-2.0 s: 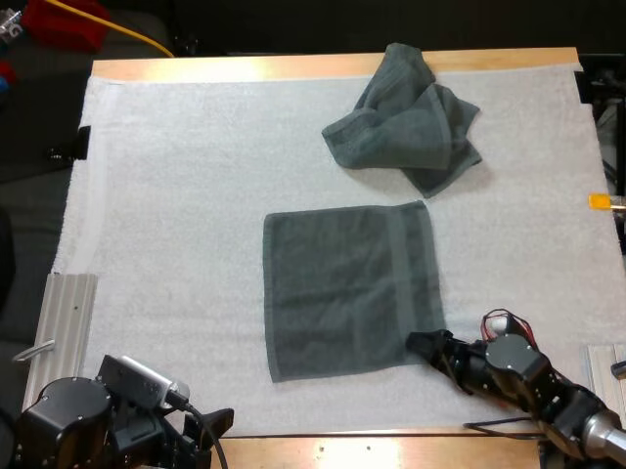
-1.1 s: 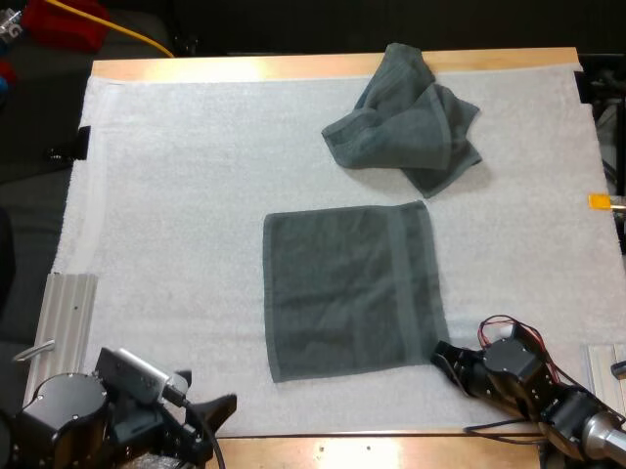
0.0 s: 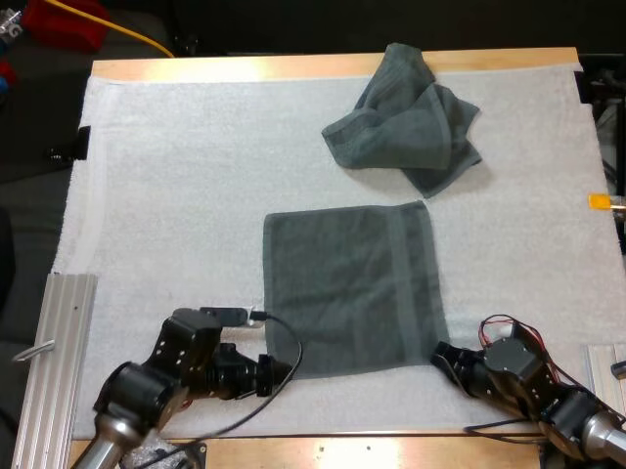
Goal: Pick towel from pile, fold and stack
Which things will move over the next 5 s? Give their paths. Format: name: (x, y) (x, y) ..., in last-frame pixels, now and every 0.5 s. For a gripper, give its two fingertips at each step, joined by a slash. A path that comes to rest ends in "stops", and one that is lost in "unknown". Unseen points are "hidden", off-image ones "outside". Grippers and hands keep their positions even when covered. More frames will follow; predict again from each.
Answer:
dark gray towel: (352, 291) (352, 291) (352, 291) (352, 291) (352, 289) (351, 288) (350, 294) (351, 316) (350, 324) (350, 314) (351, 299)
robot's left gripper: (259, 371)/(294, 365) (271, 376)/(306, 365) (283, 377)/(317, 364) (292, 374)/(313, 365) (294, 373)/(295, 372) (291, 341)/(291, 341) (284, 349)/(284, 349) (282, 378)/(282, 378) (285, 384)/(285, 384) (294, 354)/(294, 354) (281, 307)/(281, 307)
robot's right gripper: (439, 354)/(440, 354) (439, 354)/(440, 354) (439, 354)/(440, 354) (439, 354)/(440, 354) (435, 359)/(436, 359) (419, 343)/(420, 343) (427, 347)/(429, 346) (433, 380)/(434, 379) (433, 376)/(434, 375) (428, 336)/(430, 335) (423, 293)/(424, 293)

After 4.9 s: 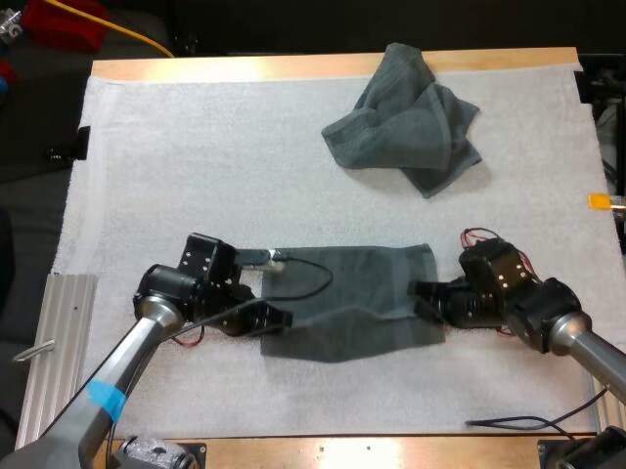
dark gray towel: (351, 301) (350, 290) (350, 287) (350, 284) stops
robot's left gripper: (282, 319)/(283, 319) (278, 275)/(278, 275) (280, 277)/(281, 277) (284, 257)/(285, 257) (270, 256)/(296, 251) (275, 232)/(309, 227) (260, 239)/(296, 241) (245, 260)/(282, 267) (248, 268)/(284, 275) (253, 270)/(287, 277) (255, 281)/(288, 289)
robot's right gripper: (422, 301)/(423, 301) (427, 268)/(428, 268) (426, 261)/(427, 261) (428, 257)/(429, 257) (423, 249)/(427, 249) (395, 228)/(430, 230) (388, 257)/(421, 256) (397, 280)/(431, 277) (399, 283)/(435, 281) (398, 291)/(433, 288) (418, 285)/(457, 278)

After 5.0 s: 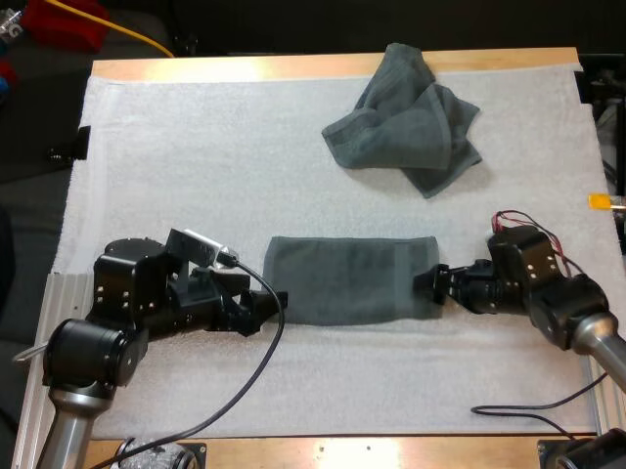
dark gray towel: (351, 279) (351, 279) (351, 279) (351, 279) (351, 279) (351, 279) (351, 279) (351, 280) (350, 280) (364, 281) (397, 282)
robot's left gripper: (255, 281)/(288, 289) (243, 309)/(277, 320) (234, 336)/(268, 349) (233, 343)/(267, 355) (233, 343)/(267, 356) (232, 354)/(266, 364) (232, 355)/(266, 366) (232, 355)/(266, 366) (232, 355)/(266, 366) (230, 364)/(265, 374) (230, 364)/(265, 374)
robot's right gripper: (418, 285)/(457, 278) (454, 308)/(500, 298) (483, 308)/(534, 293) (469, 297)/(517, 280) (453, 277)/(491, 270) (435, 269)/(463, 269) (428, 270)/(453, 276) (402, 273)/(426, 279) (395, 279)/(413, 284) (422, 285)/(423, 285) (468, 278)/(470, 278)

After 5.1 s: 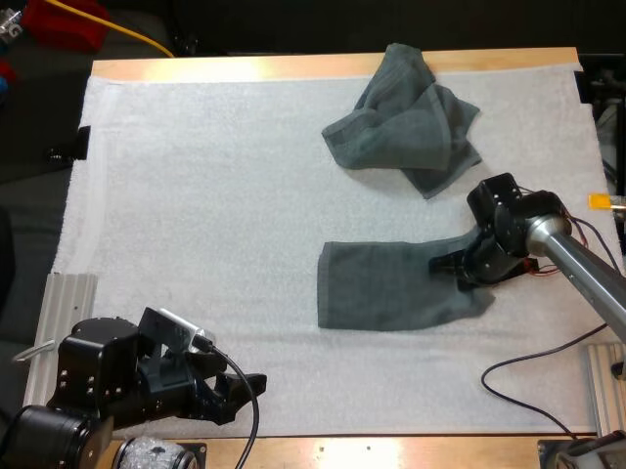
dark gray towel: (404, 282) (389, 283) (373, 283) (358, 283) (355, 283) (352, 283) stops
robot's right gripper: (465, 278)/(467, 277) (412, 280)/(414, 280) (372, 270)/(374, 270) (360, 281)/(362, 281) (349, 274)/(363, 274) (319, 263)/(349, 262) (301, 283)/(330, 278) (298, 293)/(328, 288) (306, 279)/(338, 271) (344, 284)/(381, 266) (374, 294)/(412, 270)

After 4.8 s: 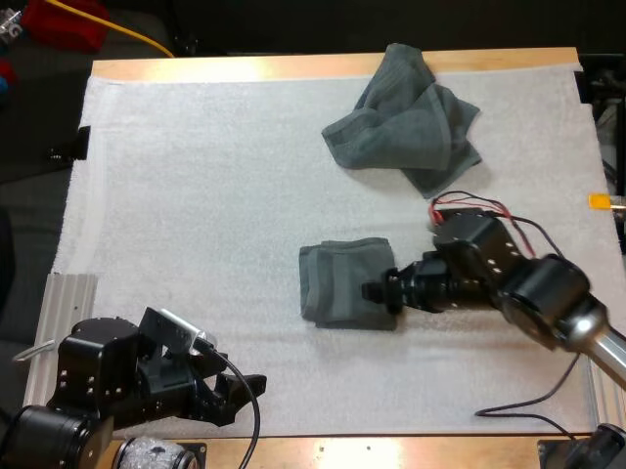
robot's left gripper: (230, 363)/(265, 375) (226, 344)/(263, 358) (212, 311)/(251, 313) (208, 284)/(241, 274) (222, 272)/(250, 258) (233, 279)/(259, 262) (264, 276)/(292, 261) (284, 289)/(312, 274) (300, 291)/(329, 277) (319, 296)/(348, 280) (337, 303)/(367, 287)
robot's right gripper: (365, 290)/(403, 268) (388, 307)/(426, 281) (394, 316)/(433, 290) stops

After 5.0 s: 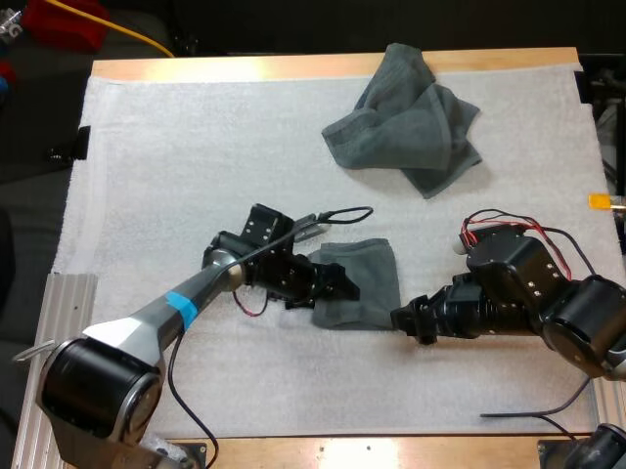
dark gray towel: (355, 284) (360, 285) (349, 281) (297, 255) (218, 259) (189, 262) (168, 262) (161, 268) stops
robot's left gripper: (337, 303)/(367, 287) (355, 299)/(368, 292) (355, 289)/(357, 288) (295, 256)/(297, 255) (214, 259)/(216, 258) (177, 259)/(180, 259) (149, 260)/(154, 259) (100, 267)/(144, 263) (117, 245)/(160, 236) (130, 219)/(173, 207) (142, 226)/(183, 213)
robot's right gripper: (395, 317)/(432, 289) (395, 317)/(432, 289) (395, 317)/(432, 289) (395, 317)/(432, 289) (395, 317)/(432, 289) (393, 314)/(430, 286) (389, 308)/(426, 280) (388, 308)/(425, 279) (388, 308)/(425, 279) (370, 283)/(406, 255) (369, 281)/(405, 253)

